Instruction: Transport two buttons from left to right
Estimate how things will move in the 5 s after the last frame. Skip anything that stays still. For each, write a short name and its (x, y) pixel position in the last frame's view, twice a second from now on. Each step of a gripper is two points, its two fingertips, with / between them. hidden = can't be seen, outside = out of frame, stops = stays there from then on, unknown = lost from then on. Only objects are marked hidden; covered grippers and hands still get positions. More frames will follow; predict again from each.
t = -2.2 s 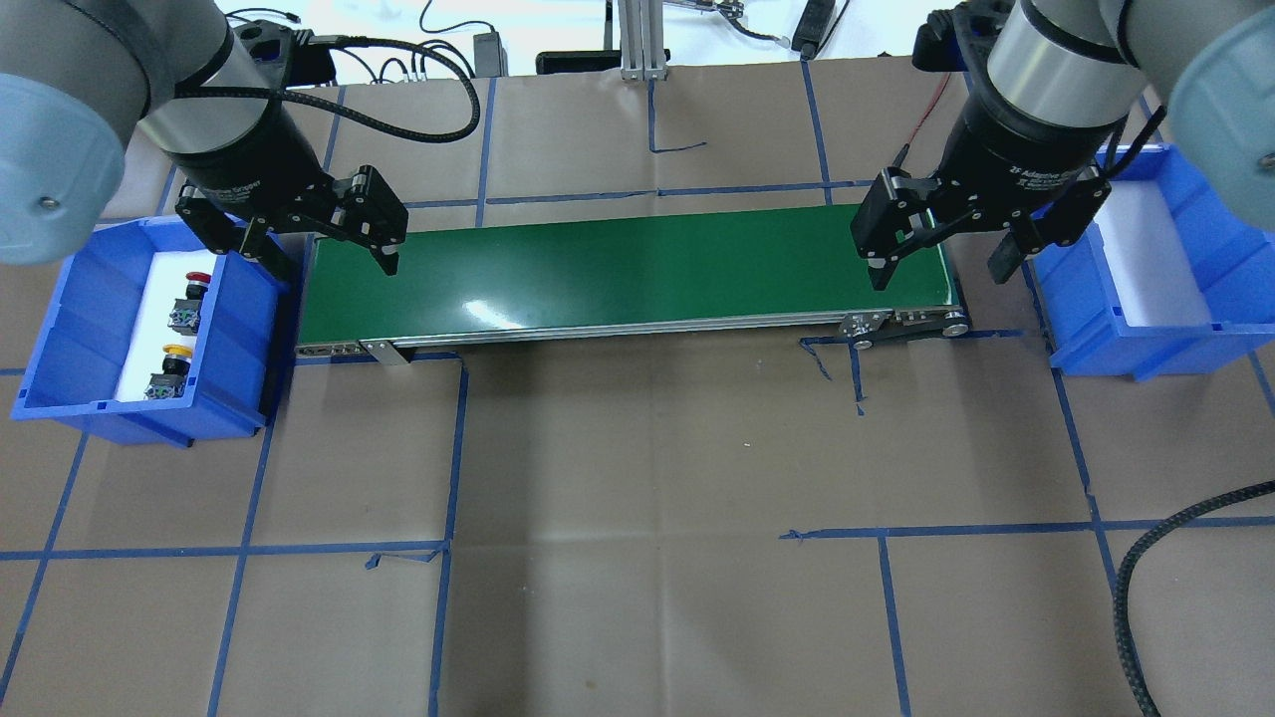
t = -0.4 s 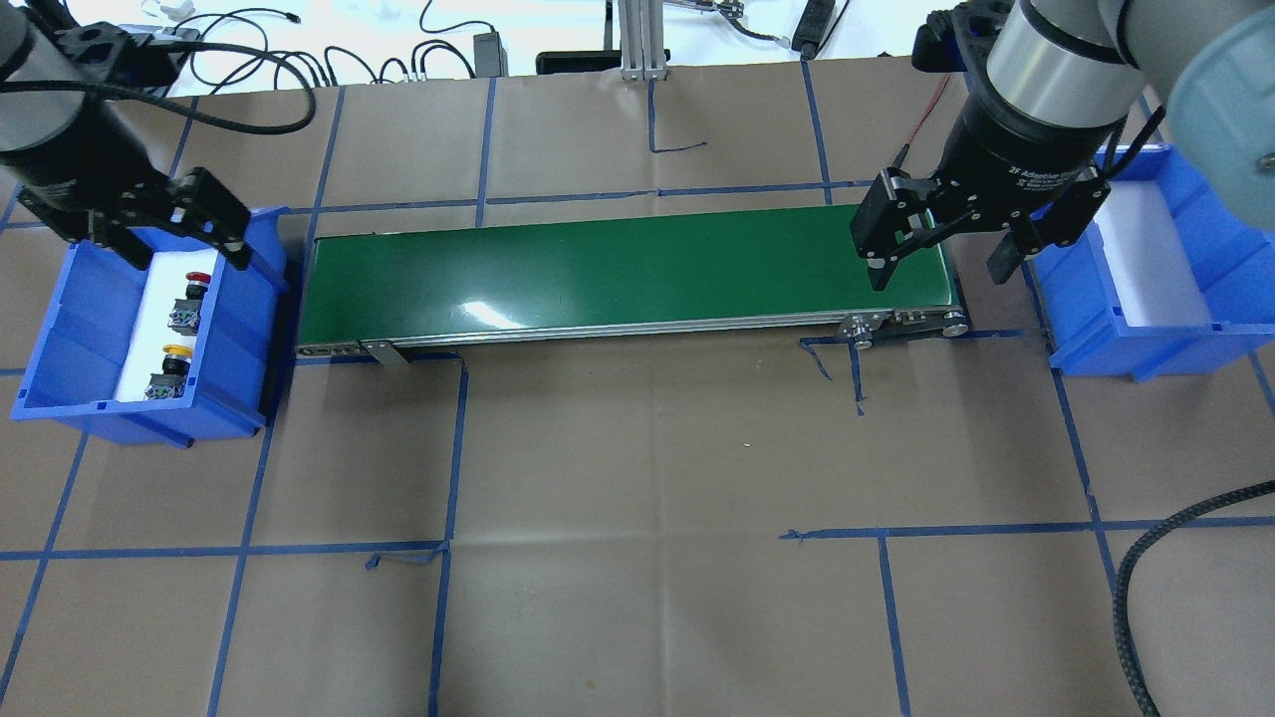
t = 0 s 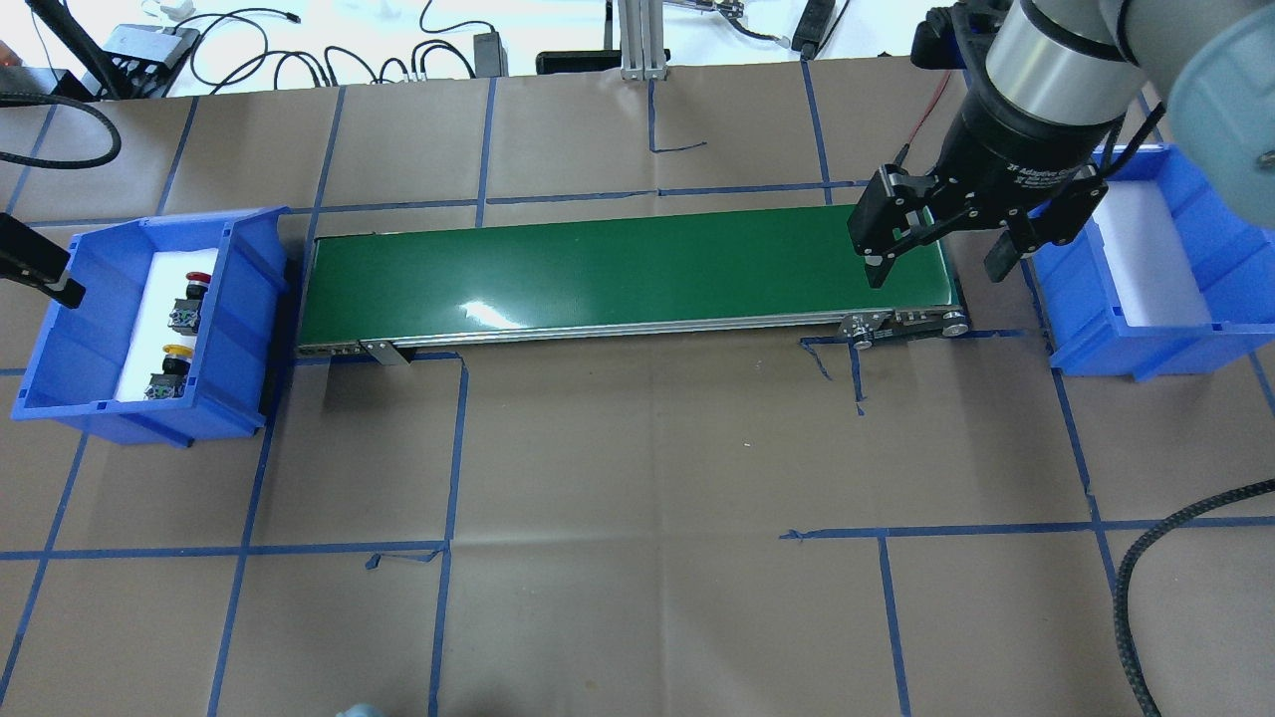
yellow-capped push button: (169, 372) (169, 372) (169, 372) (169, 372) (169, 372) (169, 372) (164, 370) (127, 352) (78, 321) (137, 281) (270, 239)
robot's left gripper: outside/(79, 299) outside/(70, 299) (59, 310)/(131, 310) (115, 340)/(182, 339) (137, 365)/(204, 364) (149, 374)/(210, 373) (166, 374)/(197, 374) (133, 352)/(163, 352) (62, 312)/(95, 311) (112, 272)/(145, 269) (261, 235)/(296, 233)
robot's right gripper: (875, 278)/(985, 274) (884, 283)/(972, 280) (904, 288)/(946, 286) (877, 280)/(985, 276) stops

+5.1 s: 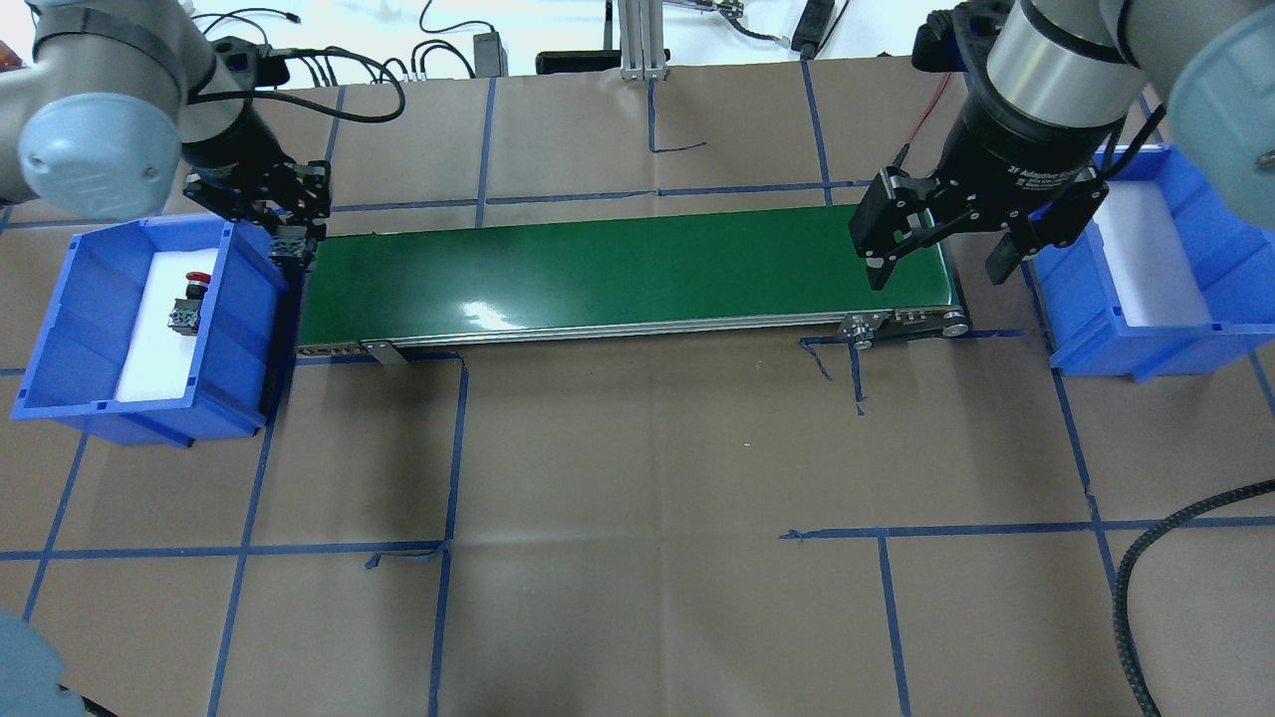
yellow-capped push button: (295, 231) (373, 264) (390, 276) (401, 278) (415, 279) (433, 278) (450, 276) (467, 275) (485, 274) (503, 273) (521, 272)
robot's left gripper: (286, 236)/(320, 234) (363, 262)/(394, 259) (379, 272)/(409, 269) (379, 277)/(415, 273) (342, 250)/(414, 241) (301, 226)/(383, 217) (240, 200)/(327, 192) (112, 212)/(196, 212) (63, 240)/(140, 242) (93, 249)/(165, 253) (126, 269)/(192, 273)

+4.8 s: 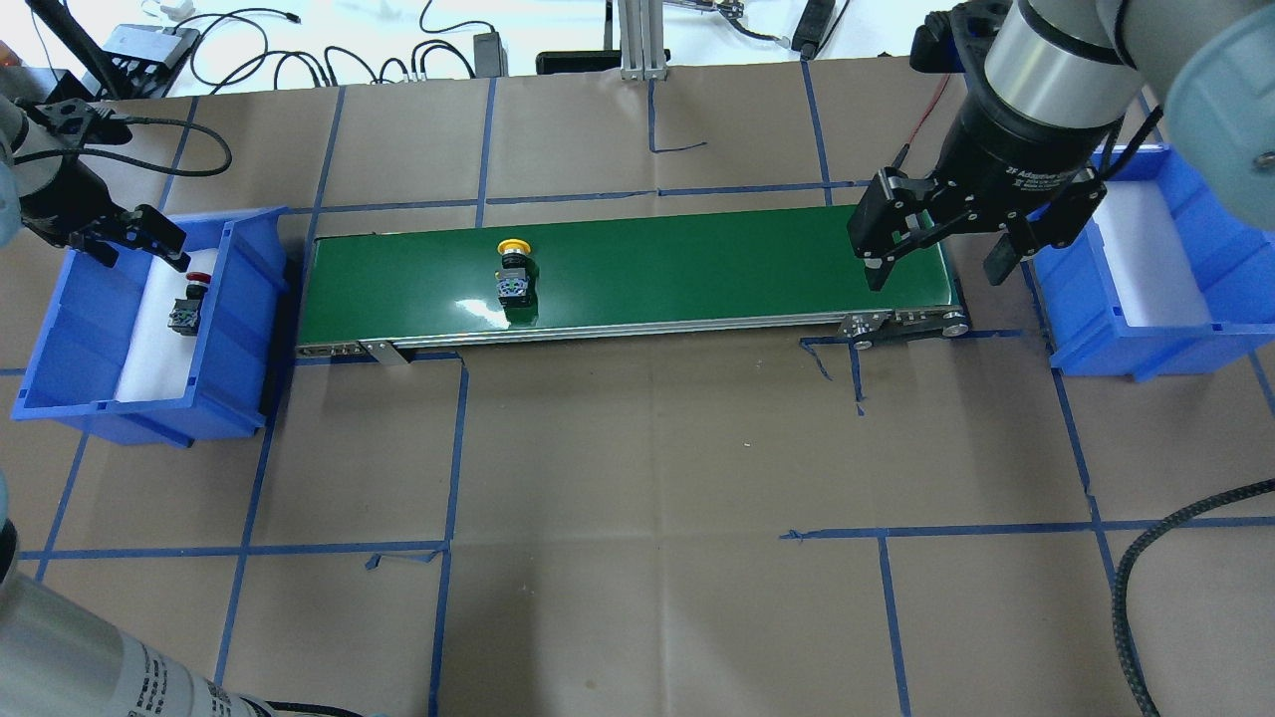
yellow-capped push button: (514, 273) (532, 271) (547, 271) (566, 269) (583, 268) (601, 267) (619, 266) (636, 265) (655, 264) (672, 262) (691, 261)
red-capped push button: (189, 303) (189, 303) (189, 303) (188, 302) (174, 292) (149, 274) (144, 256) (139, 238) (214, 224) (308, 230) (342, 261)
robot's left gripper: (113, 260)/(181, 264) (144, 282)/(208, 286) (167, 298)/(228, 302) (173, 295)/(221, 298) (179, 288)/(202, 290) (141, 262)/(165, 264) (85, 237)/(112, 239) (110, 226)/(138, 227) (210, 207)/(238, 206) (303, 220)/(331, 219) (335, 251)/(361, 251)
robot's right gripper: (875, 281)/(984, 277) (875, 281)/(985, 277) (875, 280)/(984, 276) (875, 282)/(984, 278) (871, 289)/(980, 285) (871, 290)/(979, 286) (866, 299)/(971, 295) (866, 298)/(971, 294) (866, 291)/(971, 286) (849, 257)/(948, 253) (835, 238)/(929, 234)

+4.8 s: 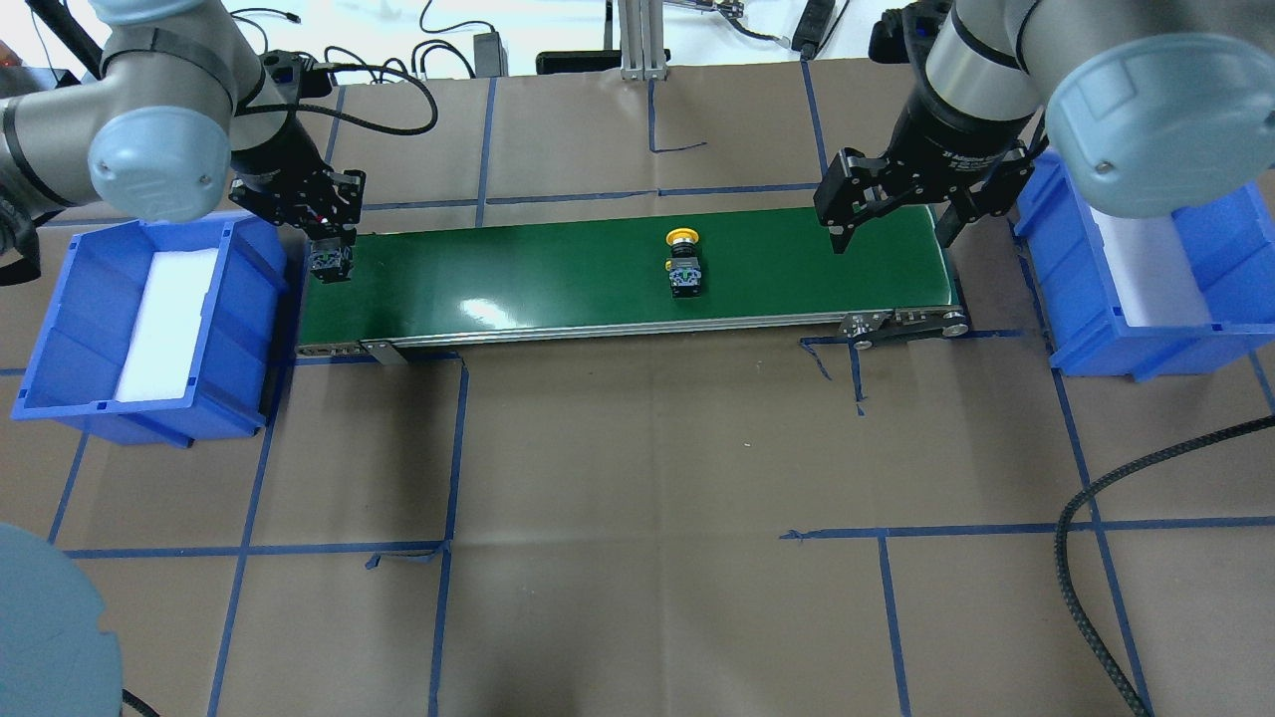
yellow-capped push button: (683, 261) (704, 261) (723, 259) (743, 257) (761, 256) (779, 255) (799, 255) (820, 254) (839, 252) (858, 230) (1007, 193)
red-capped push button: (333, 249) (354, 275) (360, 281) (378, 281) (396, 280) (415, 279) (434, 278) (455, 278) (475, 276) (494, 275) (512, 273)
robot's left gripper: (324, 239)/(350, 238) (346, 267)/(371, 266) (352, 273)/(377, 273) (327, 255)/(389, 254) (301, 231)/(377, 229) (298, 247)/(386, 242) (283, 270)/(380, 264) (285, 268)/(383, 261) (287, 264)/(384, 257) stops
robot's right gripper: (840, 244)/(936, 240) (831, 238)/(923, 234) (814, 215)/(899, 211) (808, 214)/(887, 211) (800, 218)/(876, 217) (799, 221)/(873, 223) (796, 231)/(869, 235) (795, 250)/(867, 253) (805, 266)/(861, 266) (838, 246)/(870, 245) (986, 197)/(1024, 199)

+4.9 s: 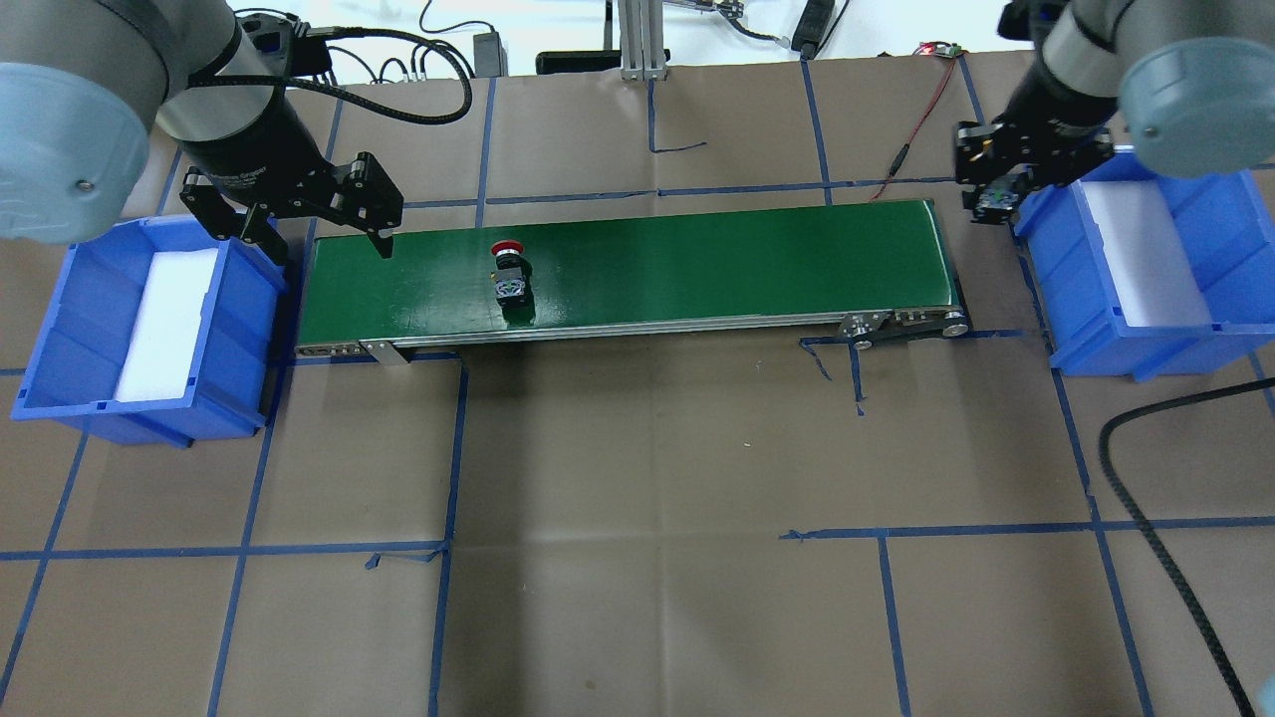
yellow-capped push button: (994, 193) (1115, 195) (1184, 212) (1175, 238) (1153, 270) (1143, 287) stops
red-capped push button: (510, 273) (526, 273) (545, 271) (557, 271) (571, 269) (596, 269) (610, 267) (628, 266) (647, 265) (666, 264) (685, 263)
robot's right gripper: (962, 203)/(999, 205) (1134, 193)/(1172, 192) (1170, 231)/(1204, 227) (1153, 271)/(1185, 266) (1135, 298)/(1166, 293) (1130, 304)/(1162, 299) (1128, 295)/(1172, 288) (1155, 256)/(1209, 249) (1137, 199)/(1218, 192) (1000, 159)/(1089, 156) (898, 163)/(991, 167)

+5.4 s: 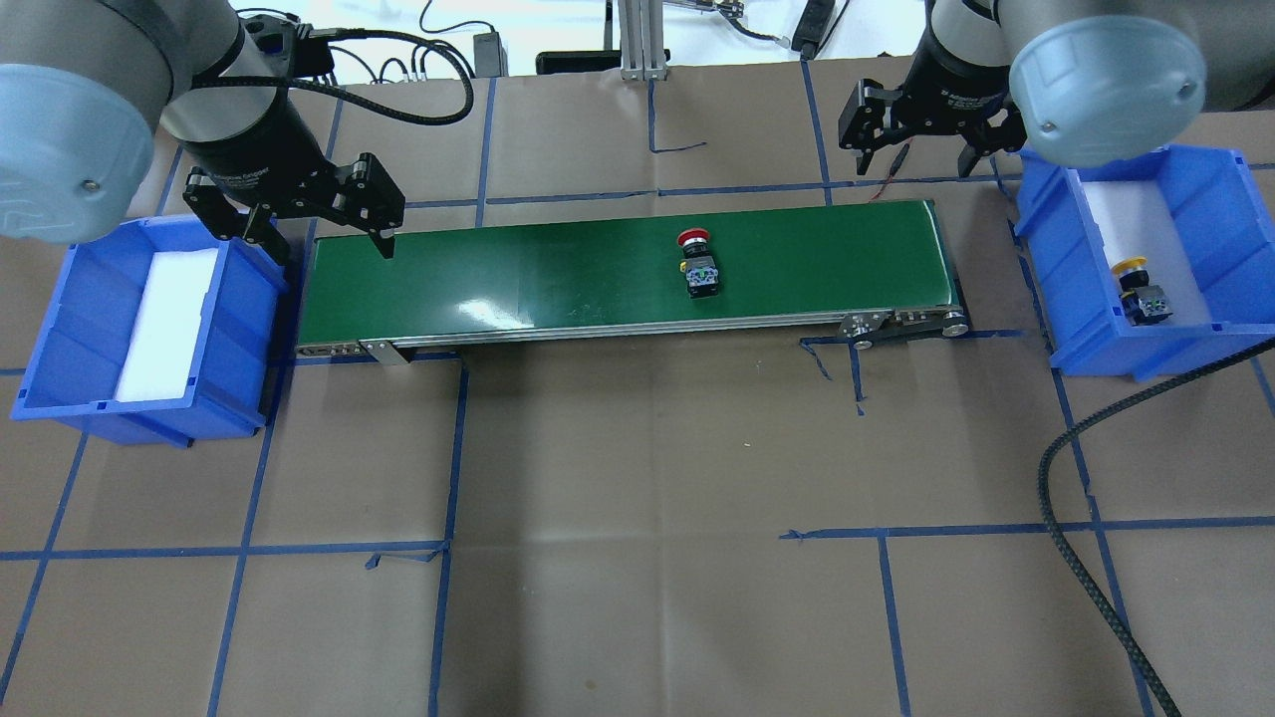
red-capped push button: (697, 261) (717, 260) (735, 259) (751, 258) (773, 257) (794, 257) (811, 255) (833, 254) (846, 253) (933, 200) (1024, 145)
robot's right gripper: (865, 168)/(958, 171) (851, 192)/(940, 197) (821, 203)/(903, 211) (814, 232)/(890, 241) (800, 235)/(874, 246) (793, 240)/(864, 251) (796, 244)/(867, 254) (811, 259)/(880, 267) (818, 267)/(868, 272) (862, 212)/(896, 211) (1018, 157)/(1056, 155)

